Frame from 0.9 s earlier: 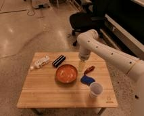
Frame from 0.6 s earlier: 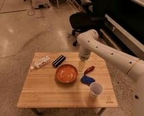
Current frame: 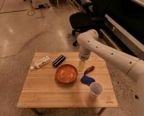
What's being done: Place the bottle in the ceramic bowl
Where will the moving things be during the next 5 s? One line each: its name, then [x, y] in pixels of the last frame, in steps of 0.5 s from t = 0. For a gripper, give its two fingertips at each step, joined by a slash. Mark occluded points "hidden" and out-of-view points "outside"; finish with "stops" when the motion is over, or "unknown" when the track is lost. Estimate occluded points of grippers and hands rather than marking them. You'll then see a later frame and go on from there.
white plastic bottle: [41, 63] [41, 63] [41, 63] [41, 63] [41, 63] [41, 63] [41, 63] [42, 63] [41, 66] stops
robot's right gripper: [83, 58]/[80, 71] [83, 58]/[80, 71] [80, 57]/[77, 69] [66, 54]/[62, 66] [55, 54]/[52, 66] [48, 55]/[45, 67] [44, 57]/[42, 68] [47, 61]/[45, 68] [50, 63]/[49, 66] [56, 68]/[55, 73] [54, 62]/[52, 74]

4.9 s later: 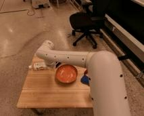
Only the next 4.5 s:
white plastic bottle: [41, 66] [41, 66] [41, 66] [41, 66] [41, 66] [44, 66] [50, 66] [57, 67] [63, 68] [65, 68]
robot's right gripper: [55, 63]/[52, 74] [52, 59]/[50, 70] [53, 58]/[51, 69] [50, 58]/[49, 69] [46, 59]/[46, 69] [48, 63]/[48, 68] [56, 65]/[56, 67] [64, 64]/[64, 70] [70, 63]/[69, 75] [71, 61]/[70, 73]

